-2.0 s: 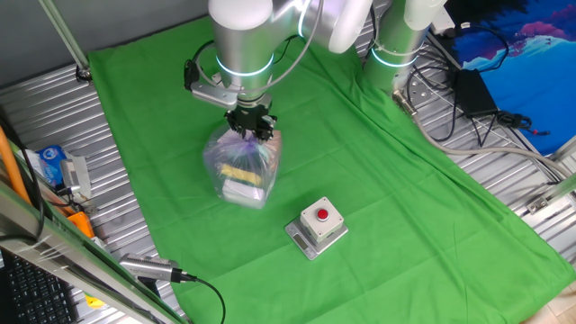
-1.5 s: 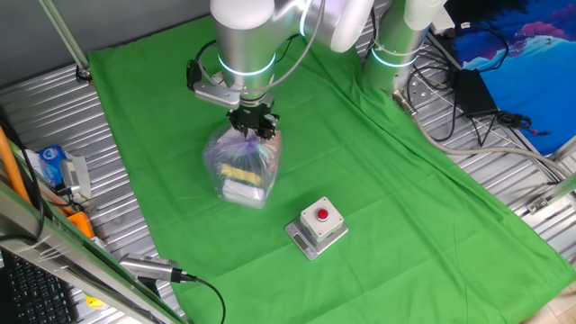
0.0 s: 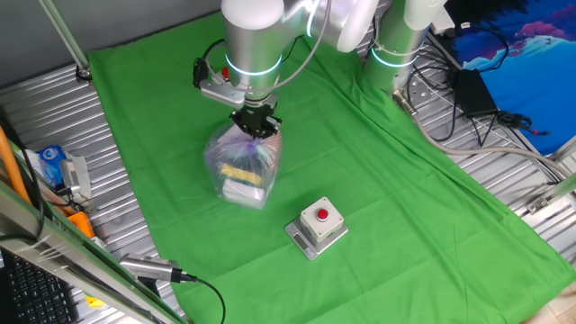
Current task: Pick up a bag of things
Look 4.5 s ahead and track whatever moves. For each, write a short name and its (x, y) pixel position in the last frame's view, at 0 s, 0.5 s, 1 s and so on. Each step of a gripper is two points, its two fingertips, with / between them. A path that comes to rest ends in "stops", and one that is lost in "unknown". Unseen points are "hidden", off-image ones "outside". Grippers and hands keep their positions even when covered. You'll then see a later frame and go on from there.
translucent purple bag of items: (243, 165) (243, 165) (244, 165) (245, 163) (247, 161) (250, 157) (252, 152) (255, 144) (259, 137) (266, 132)
gripper: (259, 141)/(253, 139) (256, 139)/(255, 139) (256, 135)/(255, 135) (258, 128)/(257, 128) (259, 122)/(258, 122) (261, 115)/(260, 115) (264, 111)/(263, 110) (267, 103)/(266, 102) (273, 93)/(272, 92) (279, 84)/(278, 84)

